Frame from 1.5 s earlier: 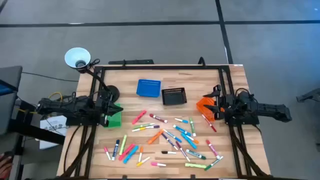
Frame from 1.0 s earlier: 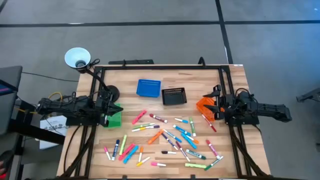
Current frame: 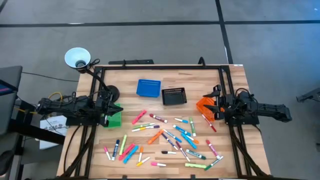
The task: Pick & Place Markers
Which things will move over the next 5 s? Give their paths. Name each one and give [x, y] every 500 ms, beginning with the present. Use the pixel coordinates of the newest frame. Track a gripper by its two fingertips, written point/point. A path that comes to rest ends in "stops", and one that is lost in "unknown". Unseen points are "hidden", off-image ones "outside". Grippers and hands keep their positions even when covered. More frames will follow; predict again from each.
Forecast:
robot's left gripper: [123, 109]/[123, 109] [123, 109]/[123, 109] [123, 109]/[123, 109] [123, 109]/[123, 109] [123, 109]/[123, 109] [122, 105]/[122, 106] [124, 102]/[123, 106] [144, 103]/[143, 107] [142, 102]/[142, 106] [142, 104]/[142, 108] [142, 105]/[142, 109]
robot's right gripper: [203, 105]/[203, 96] [203, 105]/[203, 96] [203, 105]/[203, 96] [203, 105]/[203, 96] [203, 105]/[203, 96] [204, 104]/[203, 96] [207, 95]/[208, 87] [177, 108]/[177, 102] [158, 117]/[158, 113] [154, 119]/[155, 115] [152, 117]/[152, 116]

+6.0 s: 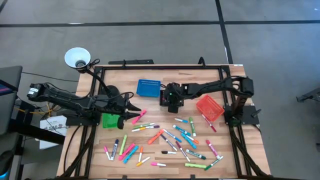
light green dry-erase marker: [193, 127] [193, 127] [193, 127] [193, 127] [193, 127] [190, 122] [182, 110] [174, 98] hidden hidden hidden
robot's left gripper: [141, 110]/[141, 114] [141, 110]/[141, 114] [141, 109]/[141, 113] [140, 98]/[140, 102] [149, 106]/[149, 110] [150, 105]/[150, 109] [150, 105]/[149, 109] [149, 105]/[149, 109] [149, 106]/[149, 110] [149, 106]/[149, 110] [148, 114]/[147, 118]
robot's right gripper: [167, 101]/[167, 99] [167, 99]/[168, 96] [170, 101]/[171, 97] [187, 111]/[188, 108] [190, 116]/[192, 114] [190, 123]/[192, 121] [190, 124]/[192, 122] [173, 101]/[174, 99] [169, 98]/[169, 96] [169, 98]/[169, 94] [180, 105]/[180, 100]

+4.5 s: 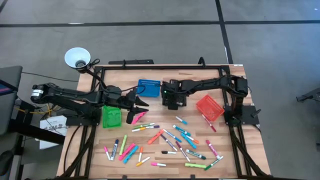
light blue dry-erase marker: [182, 130] [182, 130] [182, 130] [182, 130] [181, 126] [178, 114] [176, 103] [174, 103] stops
robot's left gripper: [149, 106]/[149, 110] [148, 114]/[147, 118] [147, 118]/[146, 122] [147, 117]/[146, 121] [147, 117]/[146, 121] [147, 117]/[146, 121] [147, 117]/[146, 121] [147, 117]/[146, 121] [147, 117]/[146, 121] [146, 116]/[145, 120] [146, 113]/[145, 118]
robot's right gripper: [169, 98]/[169, 94] [180, 105]/[180, 100] [189, 127]/[190, 124] [187, 136]/[188, 131] [187, 132]/[187, 130] [176, 110]/[177, 107] [182, 100]/[182, 98] [180, 100]/[180, 95] [194, 113]/[194, 107] [206, 132]/[208, 128] [208, 146]/[211, 141]

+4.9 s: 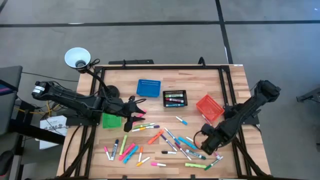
pink dry-erase marker: [213, 150] [213, 150] [213, 150] [205, 140] [195, 126] hidden hidden hidden hidden [174, 101] [174, 101]
robot's left gripper: [146, 113]/[145, 119] [146, 113]/[146, 118] [146, 109]/[146, 114] [146, 109]/[146, 114] [146, 109]/[146, 114] [147, 109]/[147, 114] [147, 109]/[147, 114] [148, 108]/[147, 113] [148, 108]/[148, 113] [149, 106]/[149, 111] [150, 127]/[149, 131]
robot's right gripper: [209, 144]/[212, 140] [208, 149]/[211, 145] [208, 148]/[210, 146] [201, 141]/[203, 140] [186, 116]/[187, 114] [172, 96]/[173, 93] [172, 99]/[172, 96] [169, 101]/[170, 95] [169, 110]/[168, 103] [171, 113]/[170, 106] [172, 112]/[171, 105]

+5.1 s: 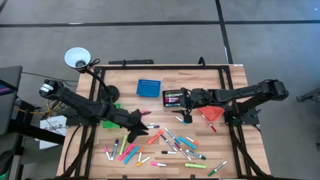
pink highlighter: [139, 117] [139, 117] [139, 117] [142, 107] [144, 96] [147, 85] [145, 88] stops
robot's left gripper: [148, 131]/[148, 135] [143, 120]/[144, 124] [141, 111]/[143, 116] [141, 112]/[142, 114] [144, 95]/[144, 97] [151, 83]/[152, 85] [149, 85]/[150, 88] [152, 87]/[153, 92] [150, 120]/[150, 124] [134, 140]/[135, 145] [130, 146]/[131, 151]
robot's right gripper: [172, 112]/[171, 105] [171, 111]/[170, 105] [171, 112]/[171, 105] [171, 112]/[171, 105] [171, 111]/[171, 104] [171, 109]/[170, 103] [171, 109]/[170, 103] [171, 109]/[171, 103] [169, 111]/[168, 105] [165, 113]/[165, 106] [164, 112]/[164, 106]

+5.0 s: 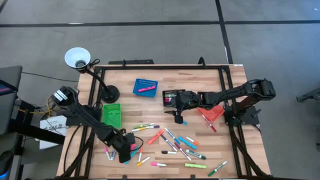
pink highlighter: [127, 152] [131, 132] [135, 112] [139, 96] [143, 85] [144, 88] [145, 90] stops
robot's left gripper: [130, 146]/[131, 151] [133, 144]/[133, 146] [142, 118]/[143, 120] [141, 88]/[142, 90] [148, 83]/[149, 86] [148, 85]/[149, 89] [140, 110]/[141, 114] [130, 128]/[132, 132] [129, 129]/[131, 132] [134, 119]/[135, 121] [147, 90]/[147, 93]

